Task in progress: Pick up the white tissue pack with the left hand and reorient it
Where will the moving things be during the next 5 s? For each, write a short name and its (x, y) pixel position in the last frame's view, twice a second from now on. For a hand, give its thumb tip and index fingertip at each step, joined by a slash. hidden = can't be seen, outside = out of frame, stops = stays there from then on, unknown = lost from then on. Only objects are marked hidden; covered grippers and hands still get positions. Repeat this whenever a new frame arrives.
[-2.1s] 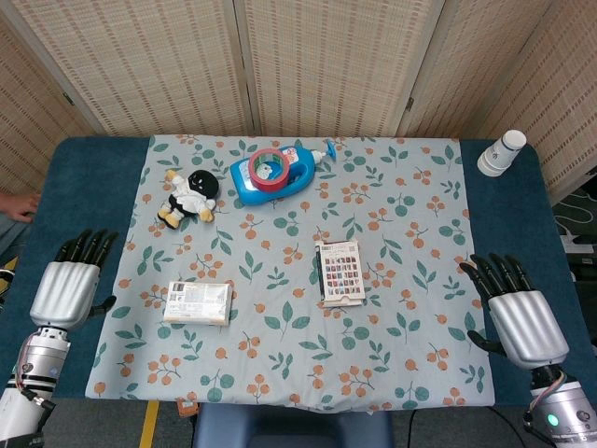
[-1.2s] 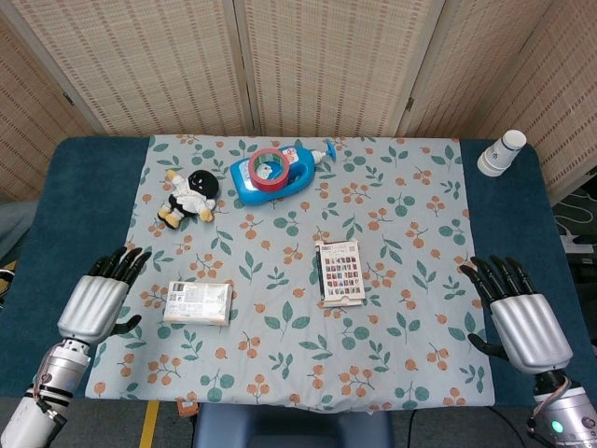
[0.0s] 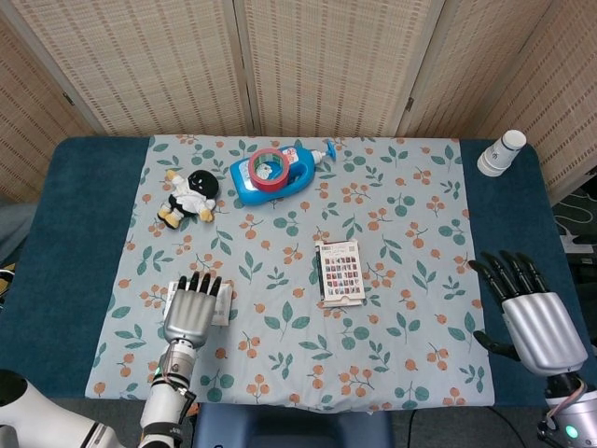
white tissue pack: (198, 303) (198, 303) (198, 303) (207, 296) (223, 284) (254, 267) (241, 262) (235, 266) (237, 270) stops
left robot hand: (209, 323)/(219, 277) (217, 323)/(229, 278) (219, 322)/(232, 276) (226, 315)/(239, 270) (235, 303)/(250, 260) (265, 286)/(256, 241) (251, 275)/(229, 236) (244, 278)/(222, 239) (244, 284)/(225, 244) (245, 289)/(228, 245) (241, 291)/(223, 240)

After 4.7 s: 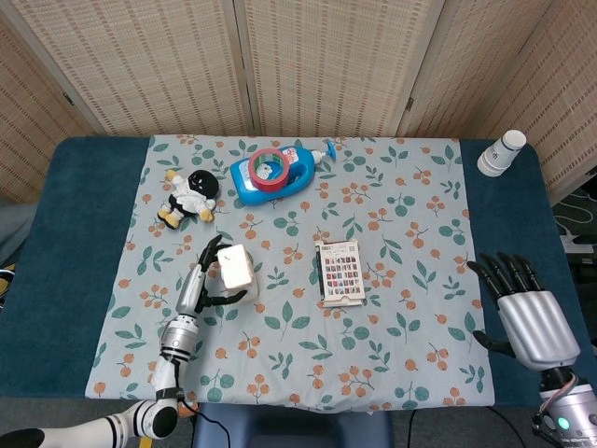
left robot hand: (245, 291)/(229, 245) (238, 291)/(218, 236) (233, 292)/(212, 228) (236, 297)/(231, 228) (238, 303)/(249, 236) (238, 296)/(248, 236) (234, 288)/(241, 235) (235, 287)/(242, 237) (236, 285)/(242, 235) (235, 284)/(240, 234) (237, 279)/(240, 235)

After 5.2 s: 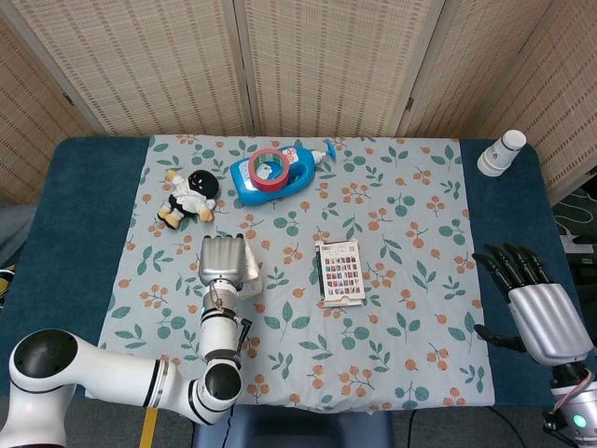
white tissue pack: (240, 267) (264, 237) (248, 232) (241, 251) (239, 258) (238, 266) (238, 270) (236, 275) stops
left robot hand: (238, 277)/(241, 235) (256, 258)/(241, 212) (238, 257)/(214, 216) (231, 274)/(211, 236) (229, 279)/(209, 243) (228, 287)/(211, 249) (228, 291)/(211, 253) (230, 297)/(209, 250) (229, 295)/(205, 240) (202, 271)/(184, 212) (124, 299)/(141, 245)
right robot hand: (476, 326)/(473, 255) (473, 328)/(470, 257) (471, 328)/(467, 259) (473, 328)/(468, 259) (472, 329)/(467, 259) (472, 328)/(467, 259) (471, 328)/(465, 260) (468, 325)/(463, 262) (469, 322)/(465, 261) (467, 327)/(463, 264) (469, 336)/(463, 273)

